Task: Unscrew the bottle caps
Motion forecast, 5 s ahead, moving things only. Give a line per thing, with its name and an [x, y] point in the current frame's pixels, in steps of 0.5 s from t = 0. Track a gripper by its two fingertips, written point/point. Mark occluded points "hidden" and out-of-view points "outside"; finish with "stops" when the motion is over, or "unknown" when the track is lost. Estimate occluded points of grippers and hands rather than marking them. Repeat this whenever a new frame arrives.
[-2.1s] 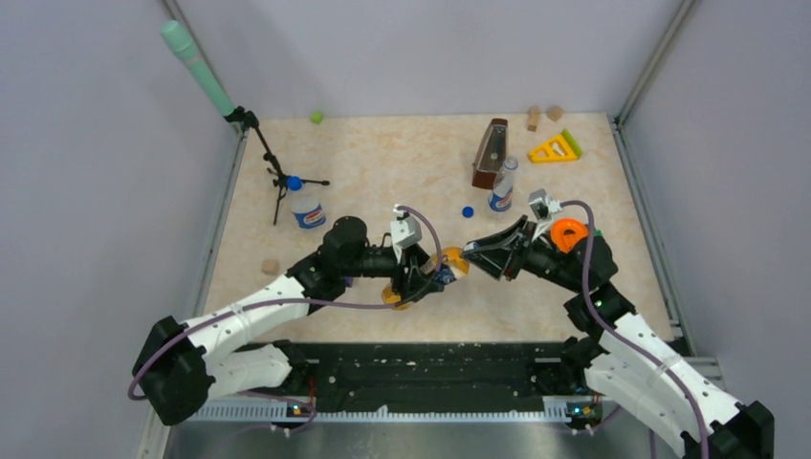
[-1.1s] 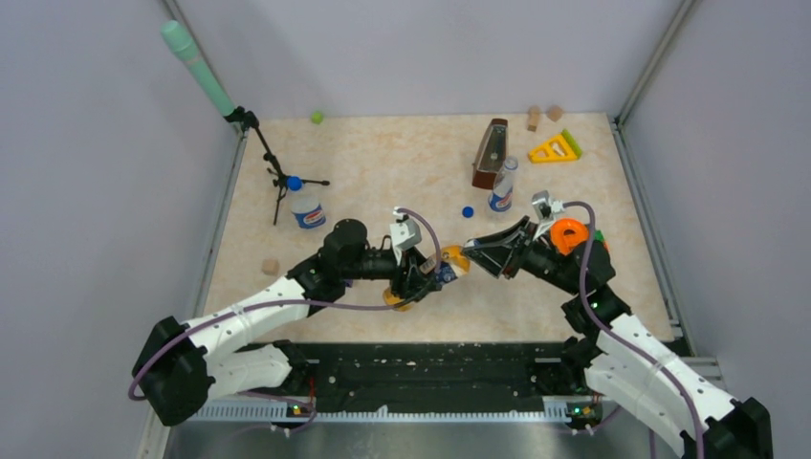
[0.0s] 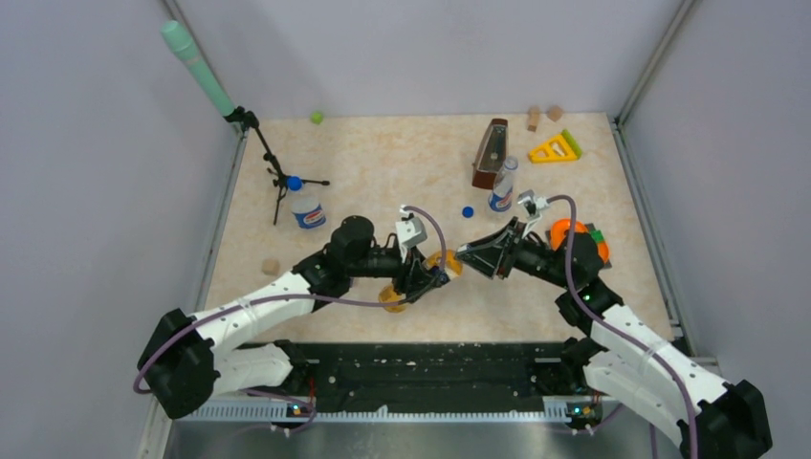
orange drink bottle with white cap: [421, 280] [408, 281] [398, 279] [397, 276] [397, 278] [397, 278] [397, 278] [399, 282] [405, 294] [404, 302] [399, 289]
robot's left gripper: [438, 273]/[441, 280] [423, 272]/[427, 282] [407, 270]/[411, 282] [407, 264]/[411, 276] [408, 266]/[412, 278] [409, 267]/[413, 279] [410, 267]/[414, 279] [413, 272]/[417, 285] [419, 287]/[422, 300] [420, 298]/[421, 311] [405, 270]/[410, 281]
robot's right gripper: [457, 252]/[460, 247] [456, 265]/[463, 257] [450, 272]/[455, 267] [445, 269]/[450, 266] [443, 265]/[446, 264] [443, 269]/[446, 266] [443, 270]/[446, 267] [447, 274]/[449, 271] [452, 283]/[453, 276] [454, 294]/[453, 284] [455, 262]/[462, 251]

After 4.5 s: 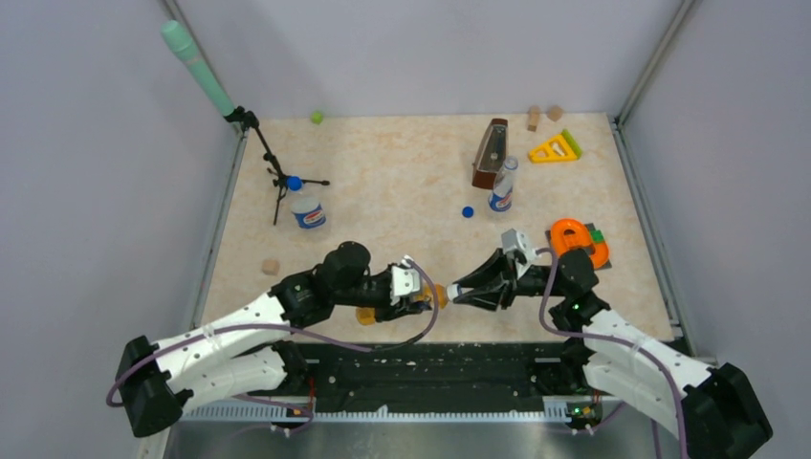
orange drink bottle with white cap: [404, 303] [399, 288] [394, 274] [393, 271] [395, 276] [397, 284] [399, 291] [398, 282] [392, 265] stops
robot's left gripper: [420, 299]/[421, 312] [404, 269]/[408, 280] [400, 259]/[405, 269] [404, 258]/[409, 269] [403, 261]/[409, 272] [410, 275]/[414, 286] [414, 287]/[417, 299] [408, 272]/[412, 283] [400, 254]/[404, 265] [406, 249]/[409, 258] [405, 249]/[408, 258]
robot's right gripper: [454, 294]/[453, 284] [454, 261]/[462, 250] [442, 260]/[449, 260] [441, 255]/[444, 255] [440, 257]/[442, 257] [446, 269]/[447, 266] [448, 279]/[449, 273] [447, 274]/[452, 267] [446, 262]/[451, 261] [444, 252]/[447, 256] [443, 255]/[445, 257]

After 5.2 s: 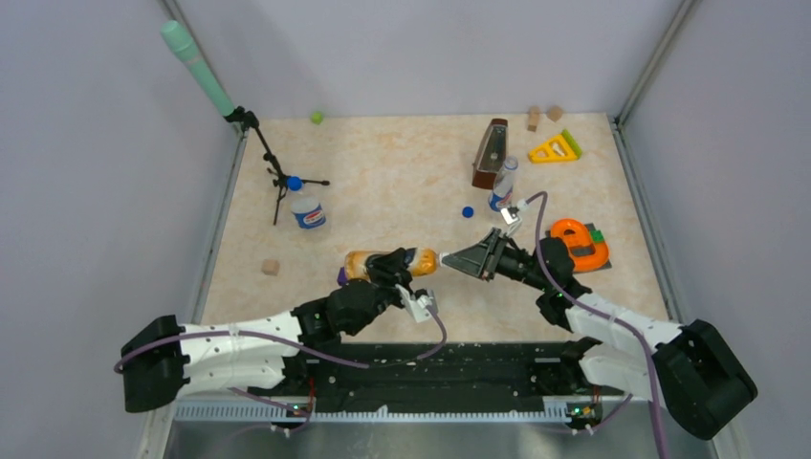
orange drink bottle with white cap: [393, 262] [395, 278] [395, 284] [397, 297] [396, 288] [393, 279] [391, 271] [391, 276] [394, 286] [398, 297] [397, 296]
robot's left gripper: [404, 250]/[407, 260] [405, 269]/[409, 280] [407, 279]/[411, 291] [410, 291]/[413, 304] [407, 282]/[410, 293] [403, 265]/[408, 276] [400, 260]/[404, 270] [401, 262]/[405, 273] [407, 279]/[410, 292] [413, 295]/[414, 307] [410, 288]/[412, 299]
robot's right gripper: [443, 259]/[445, 260] [443, 272]/[445, 271] [444, 276]/[446, 274] [446, 285]/[447, 281] [447, 273]/[453, 265] [443, 260]/[446, 258] [441, 262]/[444, 261] [441, 262]/[443, 262] [445, 276]/[447, 272] [449, 283]/[449, 278] [449, 280]/[453, 270]

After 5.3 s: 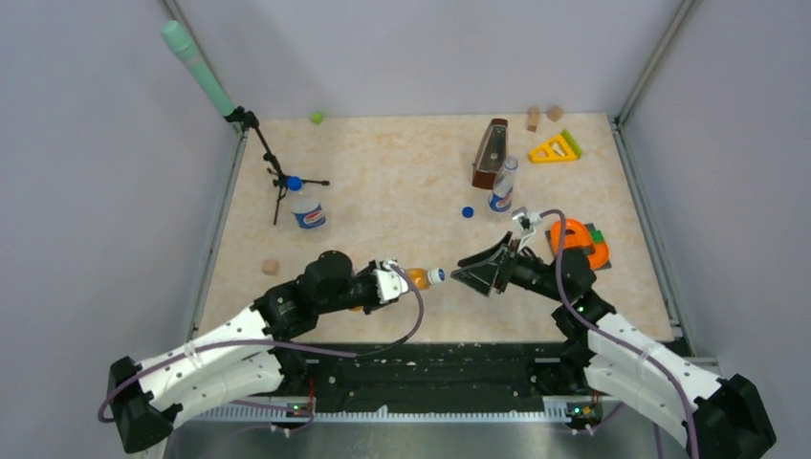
orange drink bottle with white cap: [394, 289] [396, 277] [394, 275] [394, 276] [395, 279] [398, 288] [401, 294] [401, 290] [398, 279] [394, 272] [394, 273]
robot's left gripper: [402, 278]/[405, 290] [402, 265]/[406, 276] [404, 264]/[408, 276] [404, 264]/[408, 276] [406, 270]/[410, 281] [411, 281]/[414, 293] [416, 290]/[419, 301] [410, 273]/[414, 284] [403, 265]/[407, 276] stops

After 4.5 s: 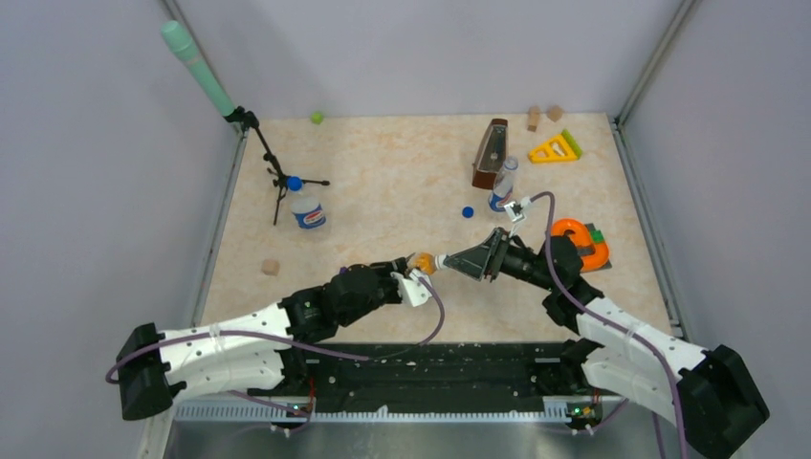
orange drink bottle with white cap: [394, 271] [394, 273] [397, 284] [400, 294] [399, 290] [396, 279] [394, 272] [396, 277] [400, 286] stops
robot's left gripper: [405, 260]/[409, 271] [407, 262]/[411, 273] [408, 275]/[411, 287] [412, 293]/[413, 304] [406, 276]/[410, 288] [407, 265]/[411, 276] [405, 260]/[409, 271] [406, 264]/[410, 275] [415, 284]/[417, 296] [410, 280]/[412, 291] [411, 274]/[414, 286]
robot's right gripper: [444, 259]/[449, 257] [445, 259]/[447, 258] [445, 271]/[446, 267] [445, 282]/[446, 277] [448, 268]/[454, 259] [440, 257]/[446, 255] [441, 257]/[446, 255] [443, 258]/[445, 257] [448, 273]/[449, 268] [449, 274]/[456, 261] [447, 263]/[452, 256]

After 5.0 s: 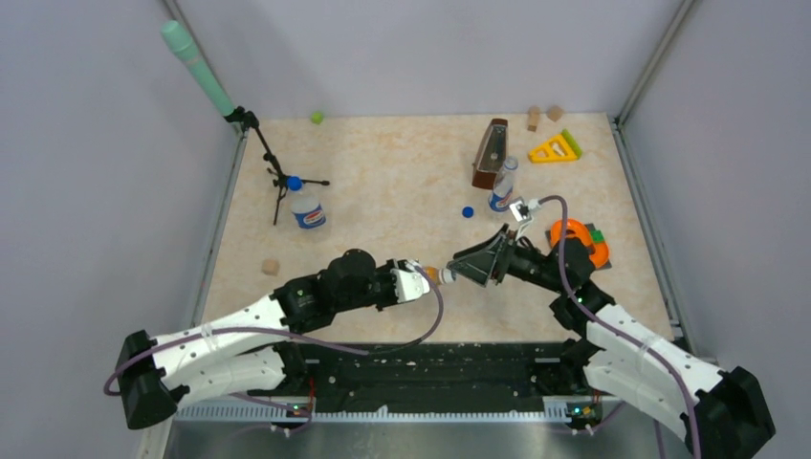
orange drink bottle with white cap: [402, 284] [399, 278] [398, 280] [399, 288] [396, 301] [391, 317] [390, 322] [393, 321] [395, 309] [395, 287] [388, 275]
robot's left gripper: [411, 275]/[414, 287] [409, 265]/[412, 277] [408, 266]/[411, 278] [411, 277]/[414, 289] [412, 299]/[413, 310] [407, 322]/[405, 332] [410, 325]/[407, 335] [412, 323]/[409, 332] [413, 304]/[413, 315] [409, 281]/[412, 292] [393, 260]/[399, 270]
robot's right gripper: [448, 263]/[453, 255] [446, 265]/[450, 260] [446, 265]/[448, 262] [448, 272]/[450, 268] [445, 286]/[446, 280] [440, 308]/[440, 300] [443, 311]/[442, 302] [443, 309]/[442, 300] [438, 300]/[439, 289] [437, 297]/[442, 281] [445, 271]/[457, 261]

